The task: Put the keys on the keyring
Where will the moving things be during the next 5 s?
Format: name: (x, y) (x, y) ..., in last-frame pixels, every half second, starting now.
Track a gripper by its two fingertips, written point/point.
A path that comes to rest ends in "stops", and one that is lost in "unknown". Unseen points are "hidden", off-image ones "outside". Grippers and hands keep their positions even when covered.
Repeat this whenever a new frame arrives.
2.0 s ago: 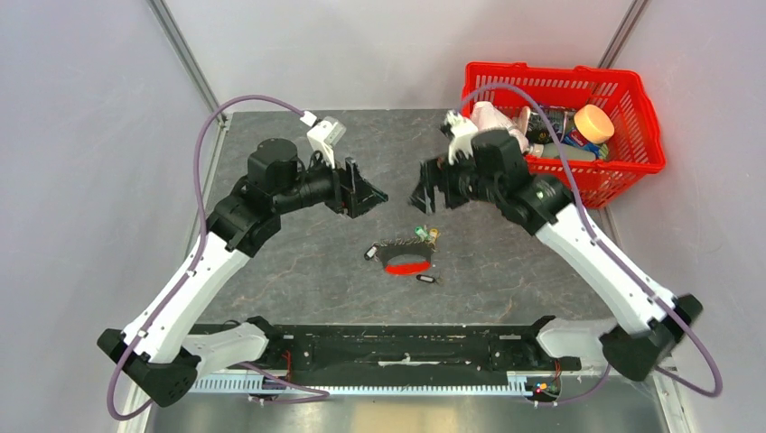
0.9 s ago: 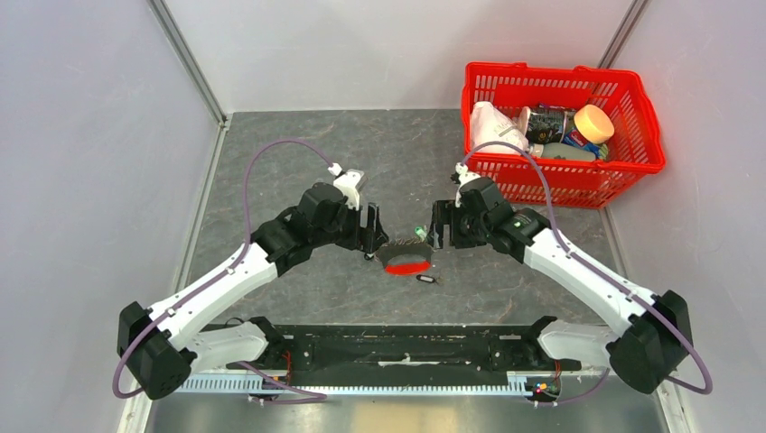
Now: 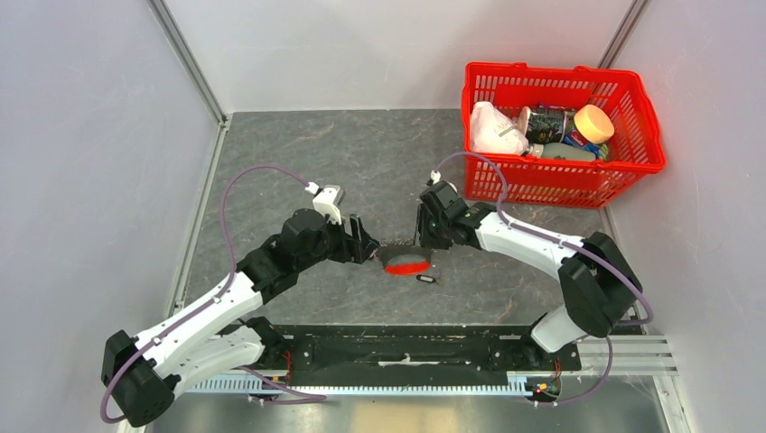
metal keyring holder with red handle: (406, 255) (406, 255) (406, 255) (406, 255) (405, 255) (404, 256) (403, 256) (406, 253) (411, 245) (411, 236) (404, 258)
robot's right gripper: (415, 244)/(425, 245) (409, 235)/(419, 236) (418, 232)/(426, 233) (421, 231)/(426, 232) (421, 231)/(427, 232) (421, 234)/(424, 235) (422, 235)/(422, 236) (424, 229)/(424, 229) (431, 218)/(431, 218) (418, 215)/(418, 215) (408, 233)/(408, 233)

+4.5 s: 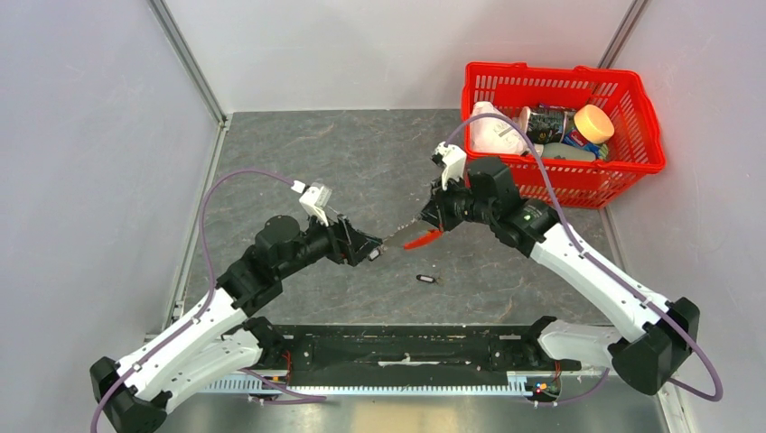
metal keyring holder with red handle: (410, 236) (403, 258) (407, 245) (401, 267) (394, 276) (388, 283) (382, 279) (379, 275) (380, 277) (383, 282) (387, 283)
robot's left gripper: (362, 232)/(380, 239) (365, 229)/(378, 243) (364, 225)/(374, 243) (367, 228)/(375, 249) (378, 234)/(379, 259) (388, 239)/(386, 259) (391, 242)/(388, 258) (390, 250)/(386, 263) (388, 257)/(388, 258) (388, 260)/(388, 260) (388, 263)/(388, 263)
robot's right gripper: (419, 215)/(419, 215) (408, 233)/(408, 233) (418, 220)/(418, 220) (405, 244)/(405, 244) (400, 251)/(400, 251) (398, 257)/(398, 257) (395, 250)/(395, 250) (390, 244)/(390, 244) (389, 246)/(389, 246) (389, 252)/(389, 252) (400, 258)/(400, 252)

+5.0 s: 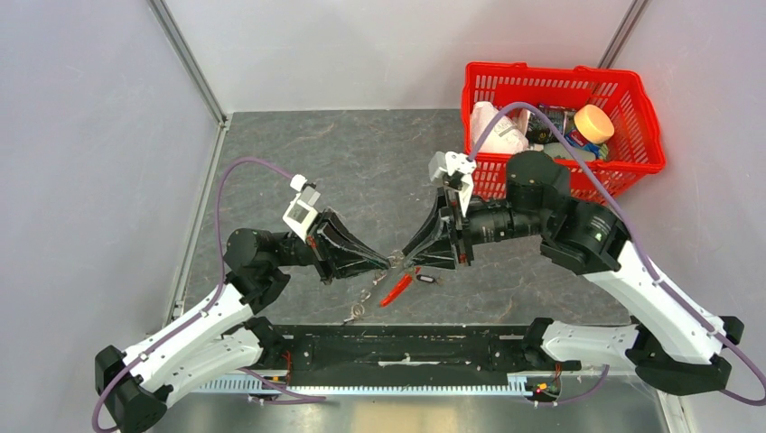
robot's right gripper: (403, 260)/(403, 252) (414, 261)/(417, 242) (422, 271)/(433, 258) (431, 283)/(445, 277) (426, 286)/(441, 280) (419, 284)/(435, 276) (423, 279)/(431, 275) (426, 271)/(426, 271) (426, 276)/(438, 271) (430, 294)/(445, 289) (427, 294)/(440, 291)

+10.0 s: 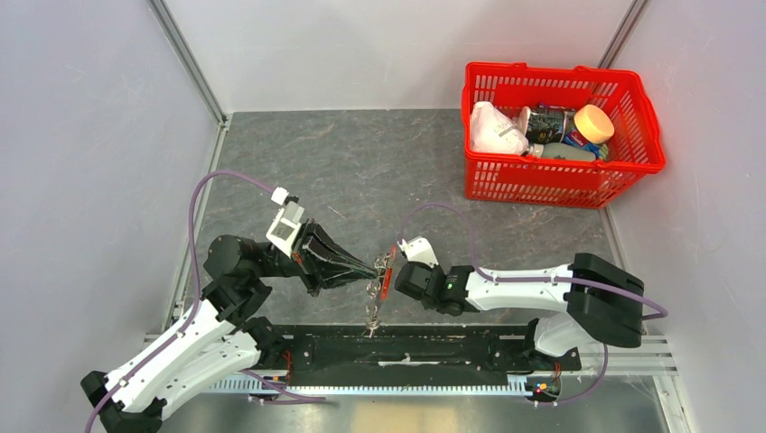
metal keyring holder with red handle: (381, 283) (382, 287) (381, 286) (382, 287) (383, 285) (383, 287) (381, 288) (381, 286) (380, 293) (381, 304) (380, 313)
key with black tag: hidden hidden hidden hidden hidden hidden (436, 279) (433, 284) (429, 287) (422, 290) (405, 285)
robot's left gripper: (377, 272)/(377, 272) (377, 272)/(377, 272) (377, 272)/(377, 272) (377, 272)/(377, 272) (377, 272)/(377, 272) (377, 272)/(377, 272) (375, 273)/(375, 273) (375, 273)/(375, 273) (373, 278)/(373, 278) (377, 289)/(377, 289) (374, 298)/(374, 298)
robot's right gripper: (429, 291)/(433, 289) (430, 288)/(434, 287) (424, 296)/(433, 291) (427, 294)/(433, 291) (431, 291)/(431, 291) (433, 286)/(433, 286) (435, 279)/(435, 279) (434, 282)/(434, 282) (434, 286)/(434, 286) (422, 284)/(422, 284) (410, 277)/(410, 277)

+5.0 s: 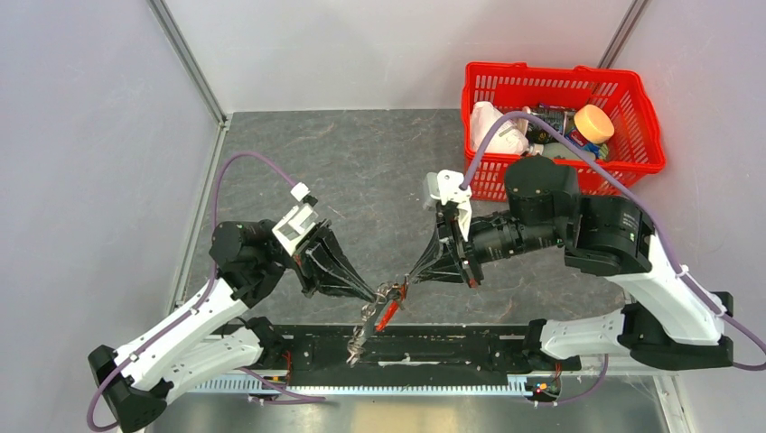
key with black tag: (403, 285) (395, 287) (389, 289) (382, 293) (384, 296) (387, 302) (396, 304) (394, 297) (389, 282) (385, 287) (385, 288)
robot's right gripper: (409, 277)/(409, 277) (396, 285)/(396, 285) (391, 289)/(391, 289) (383, 291)/(383, 291) (383, 295)/(383, 295) (386, 300)/(386, 300) (397, 303)/(397, 303) (398, 293)/(398, 293) (390, 279)/(390, 279) (387, 284)/(387, 284) (387, 287)/(387, 287)

